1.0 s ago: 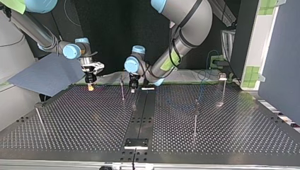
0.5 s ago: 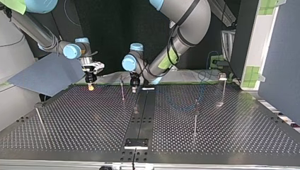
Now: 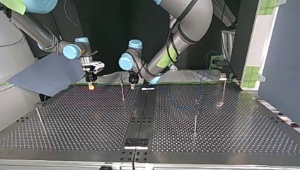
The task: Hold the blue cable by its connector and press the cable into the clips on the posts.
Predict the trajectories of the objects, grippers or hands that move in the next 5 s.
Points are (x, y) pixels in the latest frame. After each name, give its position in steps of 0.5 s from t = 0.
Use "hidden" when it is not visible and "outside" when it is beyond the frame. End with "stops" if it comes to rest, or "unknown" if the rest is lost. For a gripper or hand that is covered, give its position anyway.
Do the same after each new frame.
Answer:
robot's left gripper: (134, 86) (128, 80) (127, 75) (126, 77) (126, 76) (125, 73) (121, 70) (123, 69) (129, 62) (135, 55) (144, 51)
robot's right gripper: (94, 85) (93, 85) (93, 85) (93, 85) (93, 85) (93, 85) (92, 85) (92, 85) (92, 84) (85, 86) (80, 92)

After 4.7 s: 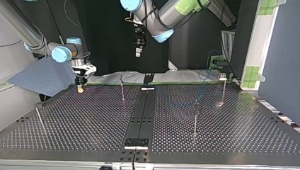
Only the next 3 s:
robot's left gripper: (139, 54) (149, 48) (158, 43) stops
robot's right gripper: (83, 88) (76, 96) (69, 100) stops

